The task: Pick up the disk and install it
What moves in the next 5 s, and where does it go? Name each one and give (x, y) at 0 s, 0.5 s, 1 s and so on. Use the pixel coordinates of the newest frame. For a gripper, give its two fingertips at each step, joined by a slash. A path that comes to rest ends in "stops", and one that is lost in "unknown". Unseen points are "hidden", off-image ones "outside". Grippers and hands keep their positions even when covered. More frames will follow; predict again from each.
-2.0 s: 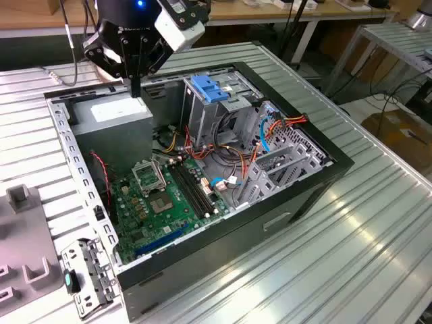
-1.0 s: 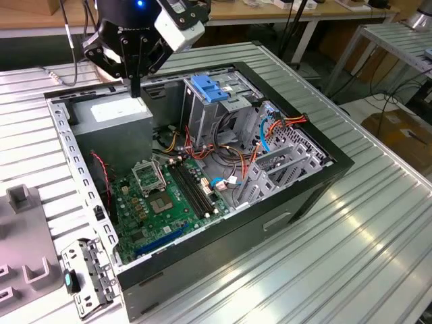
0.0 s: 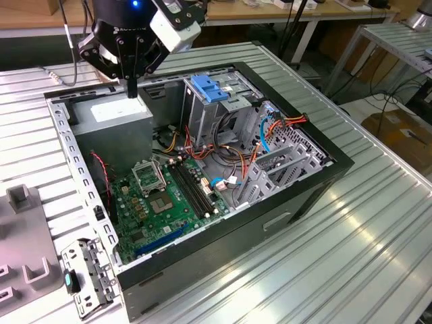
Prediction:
gripper: (132, 98)/(132, 98) (131, 98)/(131, 98) (131, 98)/(130, 98) (128, 99)/(128, 99) (126, 99)/(125, 99) (123, 100)/(123, 100) (120, 101)/(119, 101) (117, 101)/(117, 101) (114, 102)/(114, 102) (112, 102)/(112, 103) (110, 103)/(109, 103)

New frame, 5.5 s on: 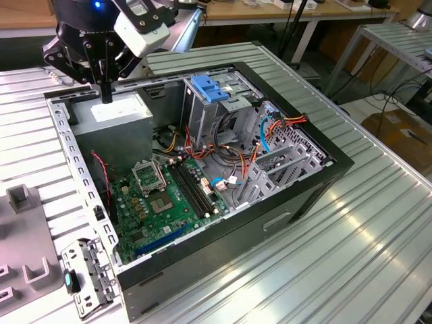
gripper: (108, 104)/(107, 104) (105, 104)/(104, 104) (102, 105)/(102, 105) (100, 105)/(100, 105) (97, 106)/(97, 106) (95, 107)/(94, 107) (92, 107)/(91, 107) (89, 108)/(88, 108) (86, 109)/(86, 109) (82, 109)/(82, 110) (79, 110)/(79, 110)

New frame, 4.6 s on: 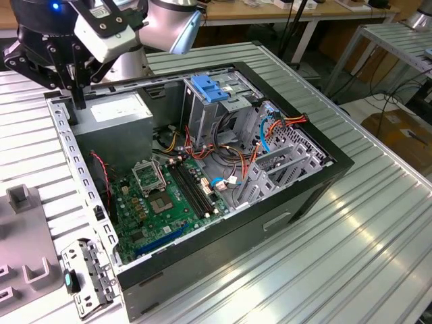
gripper: (82, 110)/(81, 110) (79, 110)/(78, 110) (75, 111)/(75, 111) (72, 112)/(71, 112) (69, 113)/(68, 113) (63, 114)/(63, 114) (60, 115)/(59, 115) (54, 116)/(54, 116) (50, 117)/(50, 117) (47, 118)/(46, 118) (43, 119)/(42, 119)

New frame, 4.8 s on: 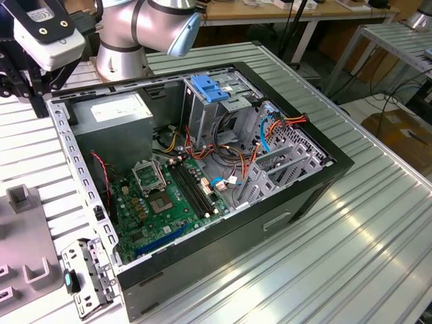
gripper: (44, 118)/(44, 119) (40, 119)/(40, 119) (36, 120)/(35, 121) (32, 121)/(31, 122) (27, 123)/(26, 123) (23, 124)/(22, 124) (17, 125)/(17, 125) (11, 126)/(11, 126) (6, 127)/(6, 128) (1, 129)/(1, 129) outside

